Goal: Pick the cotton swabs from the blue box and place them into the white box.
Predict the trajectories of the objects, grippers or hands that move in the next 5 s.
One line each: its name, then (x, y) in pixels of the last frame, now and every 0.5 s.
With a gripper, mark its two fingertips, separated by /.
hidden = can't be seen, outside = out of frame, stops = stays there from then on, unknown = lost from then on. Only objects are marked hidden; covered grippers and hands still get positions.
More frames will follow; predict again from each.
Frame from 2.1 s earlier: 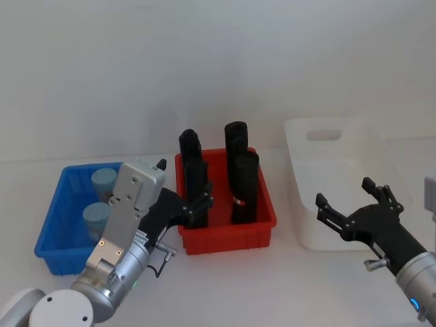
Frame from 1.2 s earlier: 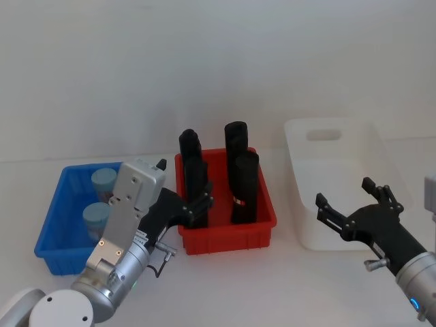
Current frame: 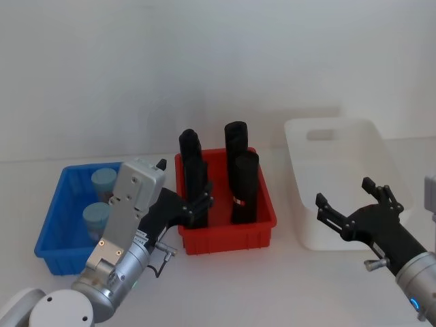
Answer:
cotton swab jar with blue lid: (100, 223) (100, 223) (100, 223) hidden (100, 223) (100, 223) (100, 223) (100, 223) (97, 222) (108, 202) (118, 182)
robot's left gripper: (163, 165)/(207, 186) (155, 166)/(199, 184) (129, 167)/(171, 178) (100, 179)/(141, 187) (77, 196)/(119, 203) (72, 206)/(113, 212) (73, 209)/(113, 214) (75, 212)/(113, 216) (81, 210)/(107, 213) (82, 191)/(108, 196) (99, 162)/(126, 171)

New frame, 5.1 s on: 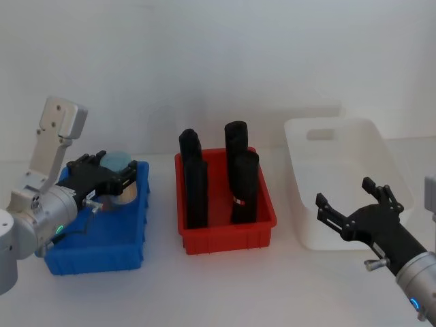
cotton swab jar with blue lid: (120, 178) (152, 167) (177, 162) (186, 161) stops
robot's left gripper: (103, 159)/(130, 168) (138, 144)/(163, 155) (167, 137)/(191, 150) (175, 136)/(199, 149) (178, 135)/(202, 149) (179, 135)/(202, 149) (179, 135)/(202, 149) (179, 135)/(202, 149) (179, 135)/(202, 149) (179, 135)/(202, 149) (174, 132)/(207, 152)
robot's right gripper: (319, 198)/(363, 182) (319, 198)/(363, 182) (319, 198)/(363, 182) (306, 201)/(349, 181) (265, 202)/(304, 173) (236, 193)/(272, 160) (212, 193)/(245, 158) (192, 194)/(225, 161) (179, 188)/(214, 157) (176, 183)/(201, 161) (175, 182)/(197, 163)

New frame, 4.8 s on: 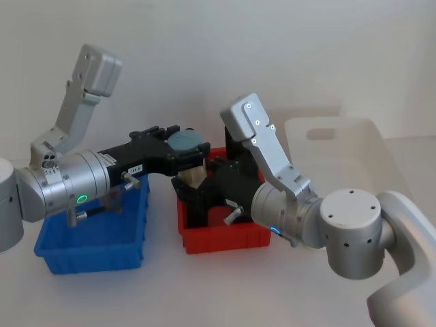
cotton swab jar with blue lid: (189, 160) (189, 159) (208, 154) (253, 140) (307, 129) (325, 149) (333, 176) (338, 200) (341, 218) stops
robot's right gripper: (175, 182)/(198, 163) (176, 181)/(198, 162) (194, 173)/(217, 156) (234, 158)/(259, 144) (290, 144)/(316, 133) (328, 149)/(354, 141) (333, 166)/(357, 158) (324, 179)/(357, 168) (324, 169)/(362, 157) (335, 142)/(376, 129) (338, 138)/(380, 126)

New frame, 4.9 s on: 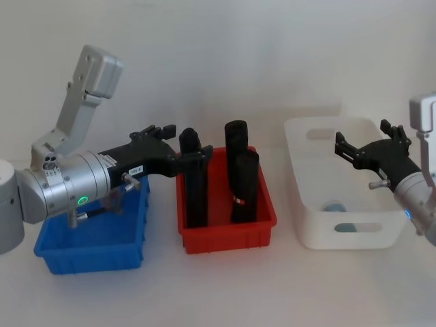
robot's left gripper: (173, 133)/(208, 154) (169, 143)/(207, 165) (166, 153)/(207, 175) (164, 164)/(207, 185) stops
robot's right gripper: (338, 136)/(381, 124) (334, 154)/(376, 141) (326, 178)/(370, 163) (319, 196)/(364, 181) (319, 197)/(363, 182) (319, 197)/(363, 182) (314, 196)/(357, 180) (285, 190)/(324, 172) (257, 184)/(292, 164) (236, 184)/(269, 164) (227, 180)/(256, 162)

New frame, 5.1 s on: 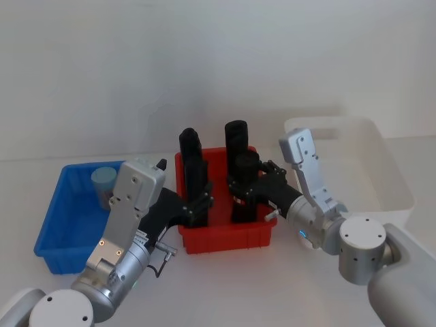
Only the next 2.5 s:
cotton swab jar with blue lid: hidden hidden hidden (341, 218) (341, 218) (361, 215)
black roll with red label: (245, 187) (246, 175) (256, 156) (281, 128) (326, 123) (343, 179)
robot's right gripper: (227, 178)/(253, 162) (230, 169)/(247, 158) (238, 139)/(256, 129) (268, 110)/(288, 102) (319, 103)/(342, 97) (333, 109)/(373, 99)

